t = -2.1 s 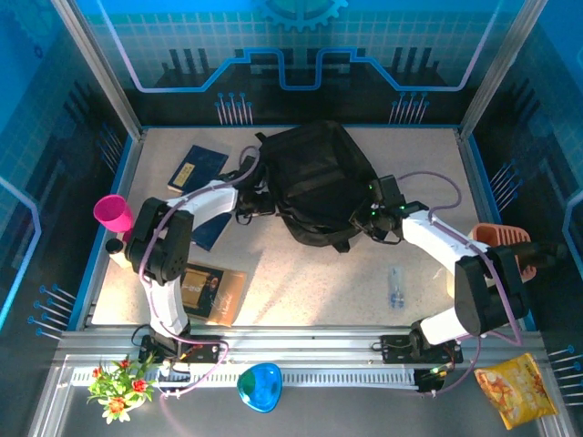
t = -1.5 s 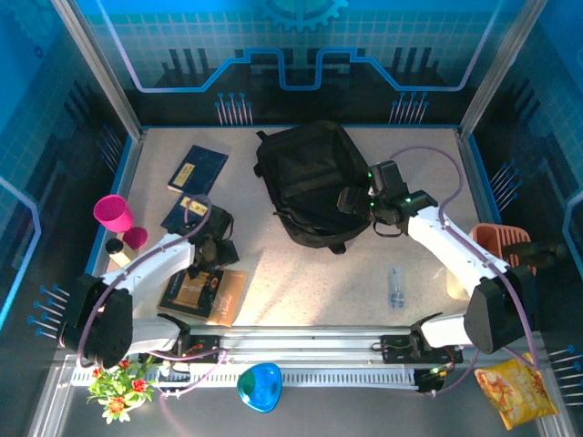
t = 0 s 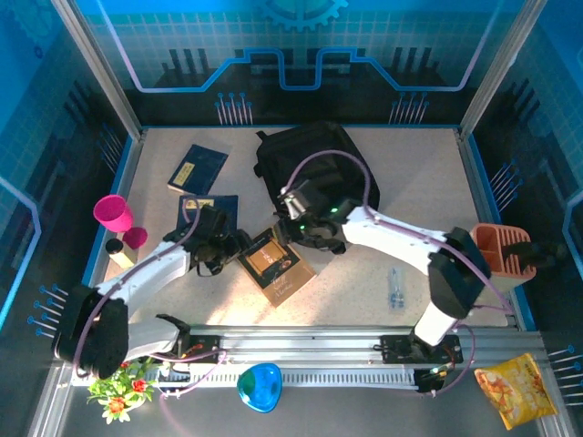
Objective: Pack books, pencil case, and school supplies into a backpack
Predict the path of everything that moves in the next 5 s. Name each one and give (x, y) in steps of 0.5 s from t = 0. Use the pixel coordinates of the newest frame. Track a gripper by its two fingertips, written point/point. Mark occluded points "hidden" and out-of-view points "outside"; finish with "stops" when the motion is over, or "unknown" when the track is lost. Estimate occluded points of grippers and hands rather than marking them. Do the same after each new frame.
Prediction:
brown and black book: (276, 266) (276, 266) (276, 266) (277, 261) (279, 257) (259, 217) (264, 191) (275, 170) (287, 159) (327, 163) (379, 174)
left gripper: (248, 240)/(246, 246) (248, 250)/(235, 267) (252, 257)/(238, 272) (257, 251)/(248, 262) (261, 248)/(257, 253) (242, 212)/(240, 215) (245, 186)/(244, 189) (256, 165)/(254, 168) (265, 155)/(262, 161) (293, 179)/(290, 188) (332, 215)/(328, 220)
right gripper: (278, 233)/(280, 238) (270, 247)/(272, 251) (267, 249)/(269, 253) (271, 241)/(272, 245) (274, 239)/(275, 243) (291, 206)/(292, 218) (296, 188)/(299, 205) (297, 177)/(302, 198) (302, 170)/(308, 188) (341, 174)/(343, 178) (390, 185)/(392, 189)

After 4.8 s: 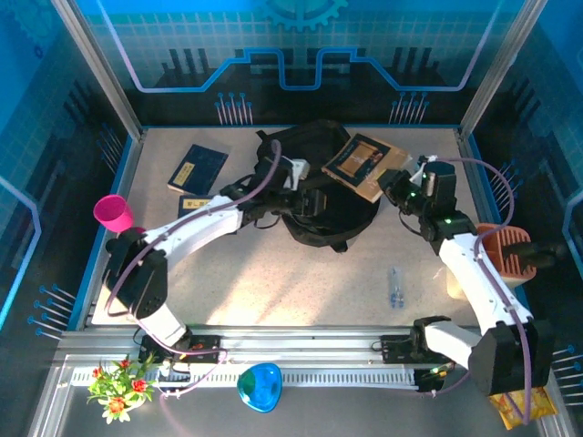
black backpack: (318, 183) (318, 183) (318, 183) (319, 183) (322, 180) (326, 179) (330, 181) (328, 182) (325, 185) (326, 188) (327, 190)
brown and black book: (367, 167) (392, 181) (399, 182) (402, 184) (404, 188) (388, 188) (354, 182) (343, 179) (332, 185) hidden hidden
left gripper: (323, 202)/(322, 207) (339, 228)/(331, 233) (330, 231)/(320, 233) (325, 224)/(322, 226) (321, 204)/(318, 207) (322, 191)/(319, 194) (328, 188)/(325, 191) (332, 184)/(330, 187) (328, 191)/(325, 194) (322, 199)/(317, 211) (289, 197)/(287, 212)
right gripper: (380, 179)/(382, 183) (402, 191)/(403, 195) (405, 192)/(407, 195) (409, 195)/(411, 198) (411, 198)/(413, 201) (397, 196)/(399, 200) (362, 190)/(364, 194) (346, 188)/(348, 192) (337, 193)/(339, 198) (350, 178)/(351, 187) (349, 171)/(349, 179)

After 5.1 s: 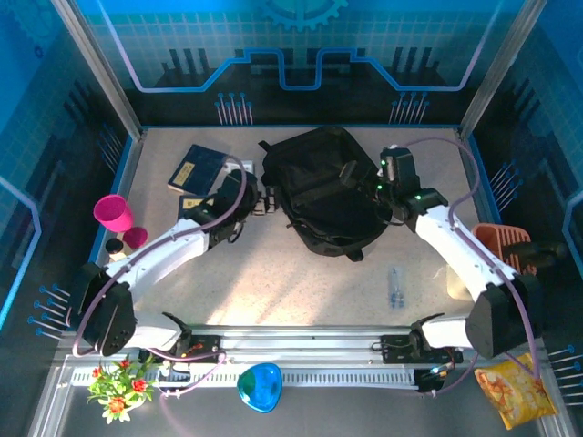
dark blue book with yellow label: (208, 215) (208, 215) (211, 216) (244, 242) (251, 248) (251, 248) (251, 248) (252, 246) (255, 244) (257, 241) (256, 239)
left gripper: (275, 194)/(274, 208) (249, 193)/(249, 198) (261, 199)/(261, 204) (288, 230)/(288, 235) (252, 232)/(251, 238) (240, 242)/(228, 258) (243, 248)/(228, 265) (245, 248)/(230, 264) (247, 247)/(232, 263) (249, 247)/(234, 262) (250, 245)/(237, 260)
right gripper: (344, 172)/(344, 178) (326, 180)/(326, 185) (323, 182)/(323, 187) (308, 187)/(309, 192) (270, 208)/(271, 213) (261, 225)/(263, 229) (263, 231)/(265, 235) (266, 230)/(268, 233) (270, 226)/(272, 230) (274, 223)/(275, 227) (274, 223)/(275, 227)

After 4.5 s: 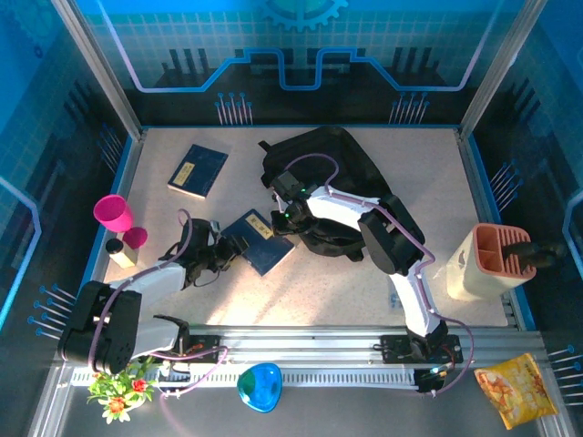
dark blue book with yellow label: (257, 241) (256, 239) (256, 237) (256, 235) (246, 202) (253, 171) (265, 162) (279, 159) (310, 161) (359, 174) (374, 179)
left gripper: (249, 247)/(234, 262) (250, 245)/(237, 260) (252, 243)/(240, 257) (254, 242)/(249, 247) (246, 211)/(243, 214) (254, 181)/(252, 185) (266, 172)/(264, 175) (276, 171)/(272, 177) (285, 181)/(277, 194) (337, 218)/(334, 225) (346, 243)/(336, 249)
right gripper: (274, 223)/(275, 227) (274, 223)/(275, 227) (273, 223)/(274, 227) (275, 224)/(276, 227) (288, 198)/(302, 210) (296, 177)/(307, 197) (292, 171)/(299, 190) (294, 172)/(298, 182) (322, 171)/(324, 175) (370, 183)/(372, 187) (384, 188)/(386, 191)

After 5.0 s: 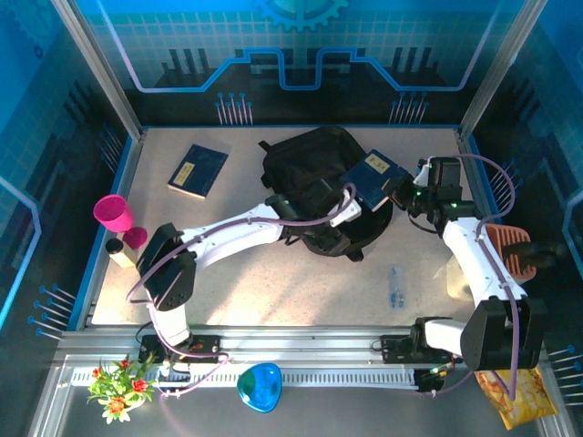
dark blue book with yellow label: (374, 179) (384, 181) (394, 183) (404, 185) (408, 195) (363, 200) (344, 200) (335, 198) (325, 197) hidden hidden
left gripper: (346, 243)/(336, 249) (341, 238)/(333, 243) (335, 232)/(329, 236) (330, 227)/(326, 229) (324, 205)/(321, 208) (325, 199)/(322, 202) (326, 199)/(323, 206) (328, 200)/(323, 212) (329, 201)/(323, 218) (287, 194)/(285, 206) (245, 176)/(245, 180)
right gripper: (384, 188)/(386, 191) (393, 190)/(395, 194) (401, 192)/(403, 196) (410, 195)/(412, 198) (412, 205)/(414, 208) (372, 209)/(374, 212) (360, 206)/(364, 212) (359, 201)/(364, 210) (357, 196)/(364, 208) (358, 188)/(360, 196) (352, 185)/(353, 189)

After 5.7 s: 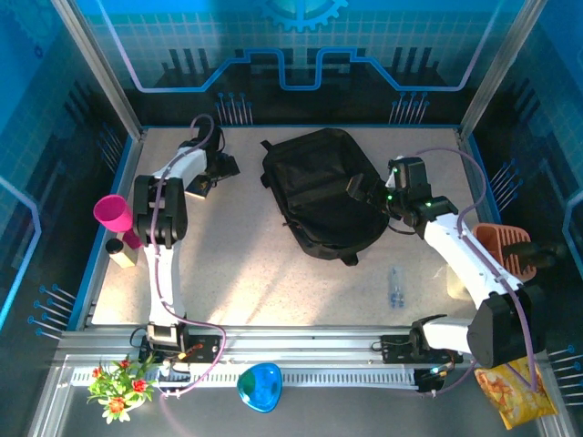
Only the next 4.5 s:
dark blue book with yellow label: (198, 171) (204, 182) (217, 216) (224, 235) (224, 235) (224, 235) (235, 238) (244, 239) stops
left gripper: (235, 167)/(236, 170) (236, 177)/(237, 181) (246, 215)/(246, 219) (242, 232)/(241, 235) (221, 233)/(219, 238) (221, 233)/(219, 238) (226, 225)/(224, 230) (230, 212)/(227, 217) (230, 219)/(224, 229) (229, 241)/(217, 257)
right gripper: (350, 186)/(351, 190) (347, 187)/(348, 191) (336, 186)/(337, 191) (305, 188)/(306, 192) (248, 207)/(249, 212) (233, 222)/(234, 225) (243, 241)/(245, 244) (252, 231)/(255, 234) (255, 221)/(257, 225) (256, 229)/(258, 232)

